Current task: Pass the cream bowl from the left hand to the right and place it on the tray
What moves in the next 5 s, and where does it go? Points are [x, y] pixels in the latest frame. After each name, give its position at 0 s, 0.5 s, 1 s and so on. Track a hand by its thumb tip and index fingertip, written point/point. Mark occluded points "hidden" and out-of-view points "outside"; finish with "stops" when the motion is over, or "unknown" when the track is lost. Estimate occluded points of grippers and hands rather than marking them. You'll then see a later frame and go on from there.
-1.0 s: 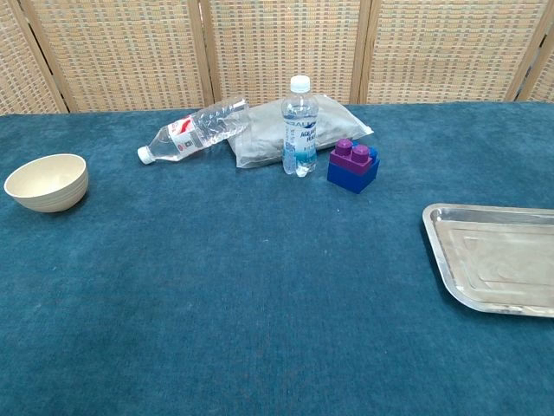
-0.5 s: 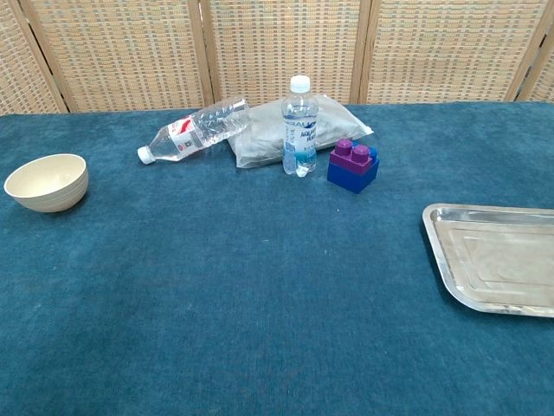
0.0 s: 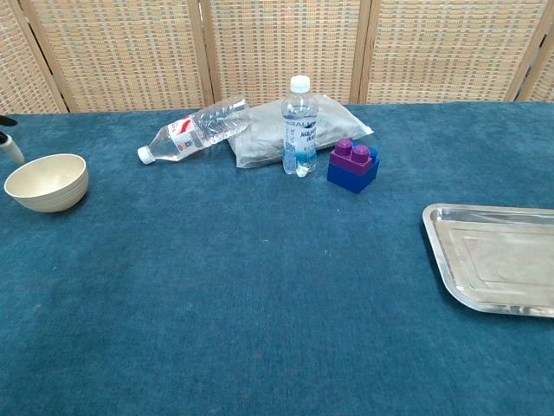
cream bowl: [47, 183] [53, 178] [106, 167] [248, 217] [303, 249] [293, 248] [293, 248] [293, 248] [293, 248] [284, 244] [297, 206]
left robot hand: [0, 202]/[22, 162] [36, 201]/[33, 184] [94, 200]/[89, 184] [215, 248]/[216, 232] [261, 279]/[292, 256] [201, 212]/[278, 128] outside outside outside outside outside
right robot hand: outside outside outside outside outside outside [552, 208]/[506, 128] [429, 298]/[338, 228] [332, 296]/[273, 248] [310, 276]/[300, 265] [338, 223]/[327, 211]

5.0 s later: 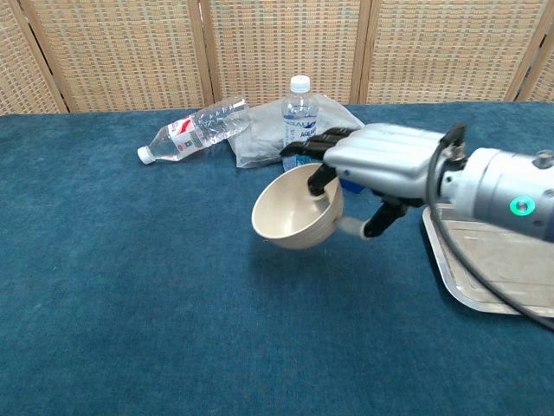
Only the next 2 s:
cream bowl: [297, 206] [457, 171] [532, 218] [552, 237] [552, 243]
right robot hand: [338, 223]/[327, 211] [501, 188]/[493, 175] [552, 237]/[552, 224] [552, 258]/[552, 237] outside

